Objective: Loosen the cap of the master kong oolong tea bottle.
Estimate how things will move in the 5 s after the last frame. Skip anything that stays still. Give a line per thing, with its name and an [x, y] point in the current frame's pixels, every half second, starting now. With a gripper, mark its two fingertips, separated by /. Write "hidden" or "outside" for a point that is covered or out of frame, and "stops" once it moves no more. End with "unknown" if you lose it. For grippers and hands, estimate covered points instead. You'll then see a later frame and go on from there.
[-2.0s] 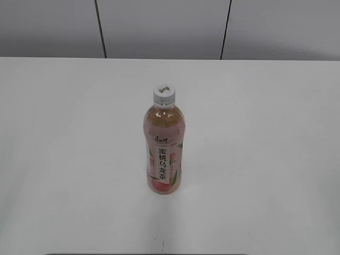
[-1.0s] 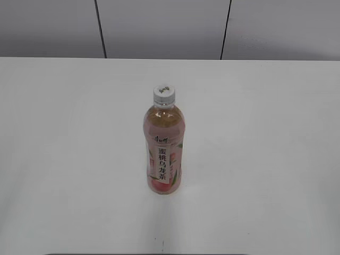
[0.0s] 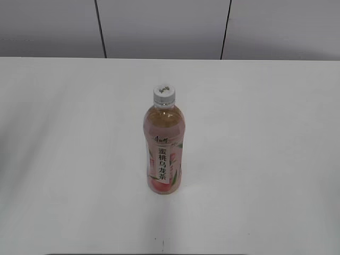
robot's left gripper: outside outside [22, 44]/[45, 45] [72, 85]/[89, 95] [97, 108]/[113, 132] [105, 119]/[117, 145] [131, 116]/[144, 141] [152, 104]/[166, 130] [160, 121]/[172, 145] [181, 120]/[193, 147] [184, 117]/[195, 139]

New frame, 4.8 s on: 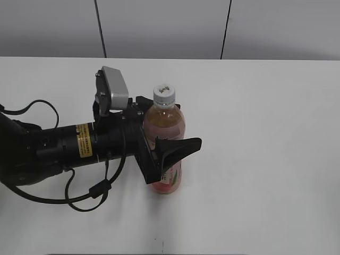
robot's right gripper: outside outside outside outside outside [252, 18]/[271, 13] [162, 54]/[186, 50] [146, 84]/[171, 78] [153, 84]/[177, 78] [157, 96]/[180, 90] [160, 97]/[175, 91]

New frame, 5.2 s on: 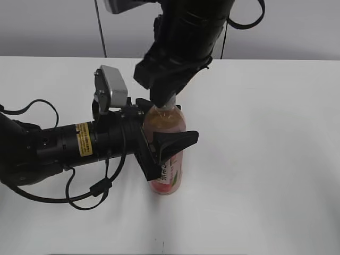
robot's right gripper: [163, 100]/[173, 89] [172, 101]/[164, 86] [177, 98]/[159, 89] [178, 96]/[157, 89] [178, 87]/[156, 54] [143, 24]/[170, 6] [152, 83]/[187, 78] [154, 99]/[187, 95] [149, 88]/[182, 85] [146, 97]/[178, 91] [157, 99]/[174, 94]

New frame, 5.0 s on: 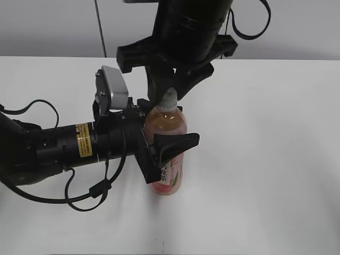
white bottle cap: [166, 97] [166, 97] [166, 97] [167, 96] [172, 84] [191, 60] [230, 76] [283, 150] [280, 162] [274, 171] [269, 180]
robot's right gripper: [157, 99]/[174, 94] [161, 102]/[170, 90] [171, 104]/[160, 90] [175, 99]/[156, 93] [178, 93]/[159, 90] [194, 67]/[174, 60] [246, 57]/[248, 43] [277, 157]/[287, 150] [270, 178]/[285, 169] [287, 159]/[317, 151] outside

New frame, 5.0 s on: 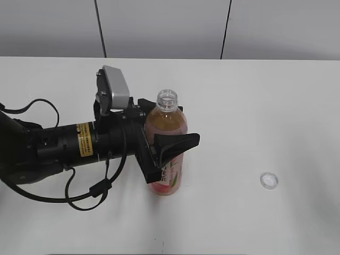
robot's left gripper: [186, 118]/[196, 138] [185, 116]/[198, 143] [185, 103]/[199, 129] [185, 97]/[199, 122] [180, 58]/[197, 82] [151, 18]/[174, 41] outside/[133, 7] [7, 10]/[42, 26] outside stops

